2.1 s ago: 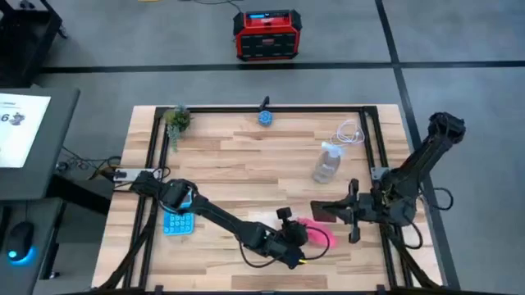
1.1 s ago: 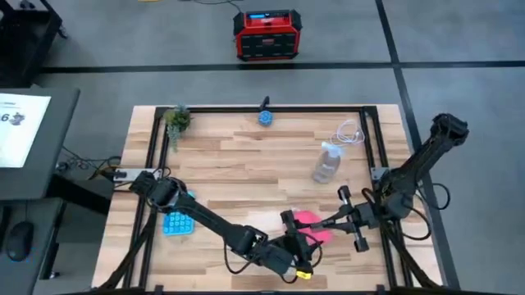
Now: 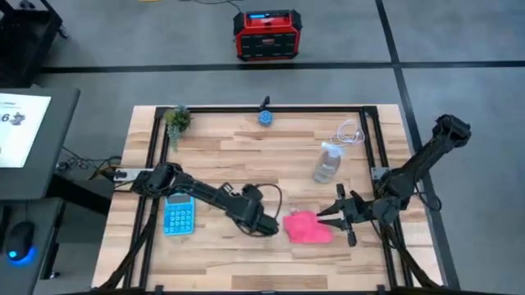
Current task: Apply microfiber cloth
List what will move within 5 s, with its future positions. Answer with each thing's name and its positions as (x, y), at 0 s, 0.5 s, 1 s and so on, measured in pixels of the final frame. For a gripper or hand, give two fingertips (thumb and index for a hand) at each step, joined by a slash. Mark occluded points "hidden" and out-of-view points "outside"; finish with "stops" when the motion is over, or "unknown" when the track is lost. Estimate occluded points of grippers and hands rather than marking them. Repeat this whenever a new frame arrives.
black smartphone: hidden (235, 197) (244, 198) (247, 199) (247, 198) (248, 197) (247, 193) (243, 192) (237, 194) stops
left gripper: (249, 199)/(251, 204) (242, 196)/(244, 201) (250, 194)/(252, 199) (253, 191)/(258, 199) (253, 179)/(263, 193) (256, 179)/(267, 194) (255, 176)/(263, 192) (250, 172)/(255, 189) (245, 176)/(248, 192) (239, 174)/(242, 185) (237, 168)/(237, 171)
right gripper: (316, 215)/(317, 221) (317, 218)/(319, 225) (317, 217)/(319, 224) (317, 217)/(319, 224) (317, 216)/(319, 224) (317, 216)/(319, 223) (317, 216)/(319, 222) (318, 217)/(320, 223) (320, 218)/(322, 225) (345, 214)/(349, 220) (349, 193)/(351, 196)

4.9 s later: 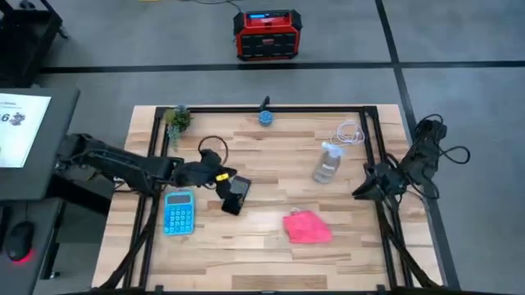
left gripper: (236, 170)/(236, 173) (242, 160)/(242, 161) (235, 160)/(235, 162) (223, 156)/(223, 158) (211, 154)/(211, 156) (205, 152)/(205, 155) stops
right gripper: (352, 193)/(354, 197) (336, 190)/(337, 193) (331, 179)/(332, 181) (331, 178)/(332, 181) (331, 178)/(332, 180) (332, 179)/(333, 182) (337, 190)/(338, 192) (347, 209)/(348, 212) (339, 200)/(340, 202) (333, 188)/(334, 191) (331, 180)/(332, 182)

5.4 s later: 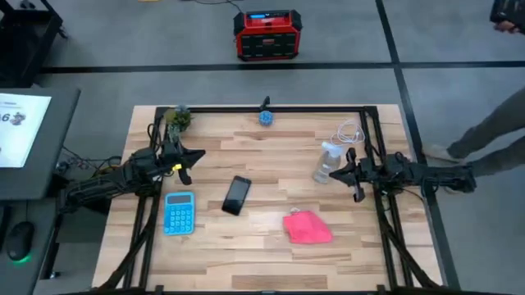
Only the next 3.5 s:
left gripper: (206, 151)/(206, 153) (206, 159)/(206, 161) (205, 174)/(205, 177) (202, 189)/(202, 192) stops
human hand on the left: outside outside outside outside outside (25, 271)/(16, 245) (26, 260)/(20, 232) (26, 254)/(20, 232)
human hand on the right: (504, 22)/(495, 27) (508, 12)/(493, 19) (473, 4)/(458, 11) (417, 1)/(407, 6) outside outside outside outside

